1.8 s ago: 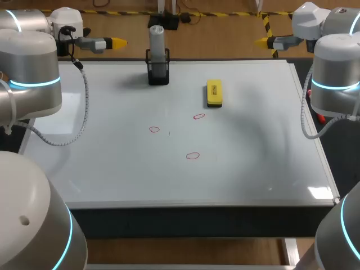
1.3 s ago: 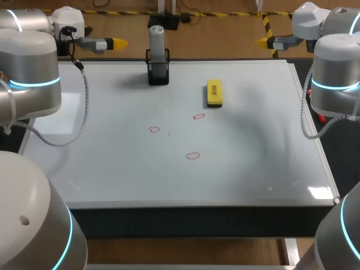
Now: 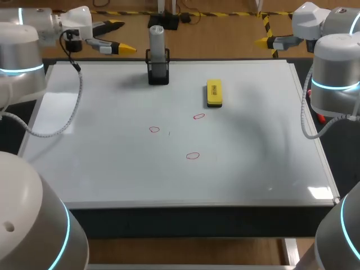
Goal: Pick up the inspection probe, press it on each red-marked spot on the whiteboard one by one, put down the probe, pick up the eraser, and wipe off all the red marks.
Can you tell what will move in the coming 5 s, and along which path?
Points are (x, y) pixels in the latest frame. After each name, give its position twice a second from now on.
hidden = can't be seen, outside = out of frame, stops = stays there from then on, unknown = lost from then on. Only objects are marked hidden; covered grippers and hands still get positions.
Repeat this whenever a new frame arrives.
gray inspection probe: (158, 52) (158, 52) (158, 52) (158, 52) (158, 52) (159, 48) (159, 45) (156, 38) (152, 29) (141, 33) (130, 40)
robot's left gripper: (129, 35) (143, 38) (155, 37) (163, 34) (163, 35) (165, 34) (165, 31) (163, 24) (160, 12) (148, 12) (138, 28)

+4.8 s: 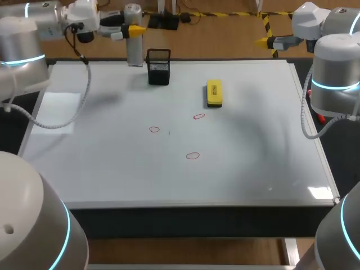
gray inspection probe: (134, 35) (123, 46) (117, 50) stops
robot's left gripper: (140, 22) (131, 33) (121, 35) stops
robot's right gripper: (273, 30) (273, 30) (273, 30) (273, 30) (270, 37) (269, 46) (259, 52) (246, 64) (234, 74) (228, 79) (221, 84)

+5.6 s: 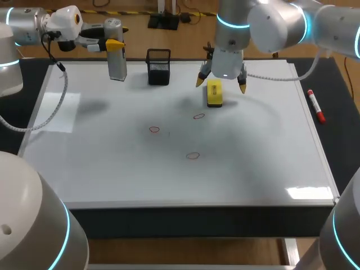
gray inspection probe: (115, 49) (115, 49) (115, 49) (115, 49) (115, 49) (115, 49) (115, 49) (115, 49) (127, 56) (142, 64) (157, 73)
yellow whiteboard eraser: (214, 93) (214, 93) (214, 93) (215, 91) (224, 83) (244, 80) (255, 84) (267, 88) stops
robot's left gripper: (122, 35) (122, 35) (122, 35) (122, 35) (122, 35) (122, 35) (122, 35) (122, 35) (122, 35) (135, 38) (162, 58)
robot's right gripper: (221, 90) (218, 92) (216, 93) (215, 93) (223, 81) (248, 78) (267, 84) (270, 88) stops

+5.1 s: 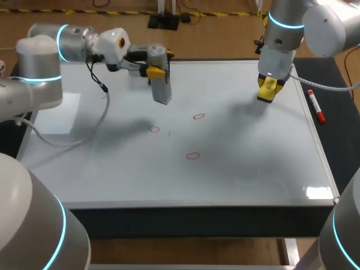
gray inspection probe: (160, 74) (158, 84) (156, 93) (155, 103) (154, 104) (154, 105) (154, 106) (154, 106) (153, 106) (152, 106) (147, 102)
robot's left gripper: (166, 62) (173, 75) (166, 85) (161, 90) (161, 93) (161, 95) (162, 94) (161, 95) (161, 96) (160, 96) (154, 89)

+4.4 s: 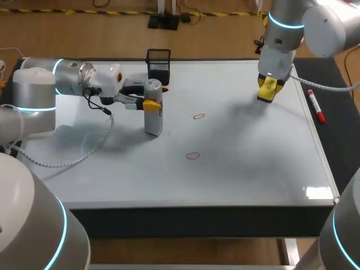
gray inspection probe: (153, 107) (150, 103) (129, 95) (102, 86) (88, 82) (85, 81) stops
yellow whiteboard eraser: (269, 89) (269, 89) (269, 89) (269, 89) (269, 89) (260, 93) (249, 99) (214, 110) (181, 120) (152, 129) (145, 131)
robot's left gripper: (160, 96) (156, 91) (136, 83) (108, 72) (89, 67) stops
robot's right gripper: (270, 87) (270, 87) (270, 87) (270, 87) (270, 87) (269, 88) (251, 97) (215, 109) (181, 122) (152, 127) (144, 130)

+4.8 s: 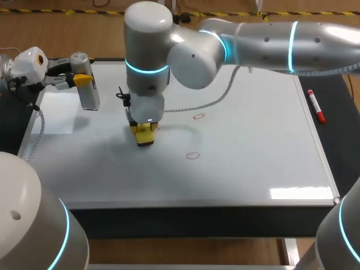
gray inspection probe: (85, 81) (85, 81) (85, 81) (85, 81) (85, 81) (85, 81) (85, 81) (85, 81) (87, 81) (98, 81) (120, 80)
yellow whiteboard eraser: (143, 131) (147, 130) (158, 125) (171, 120) (192, 110) (214, 99) (243, 95) (267, 93) (272, 92) stops
robot's left gripper: (89, 67) (89, 67) (89, 67) (89, 67) (89, 67) (89, 67) (89, 67) (89, 67) (89, 67) (95, 68) (126, 66)
robot's right gripper: (144, 130) (147, 130) (159, 125) (168, 121) (179, 104) (209, 97) (244, 94) (269, 93) (273, 92) stops

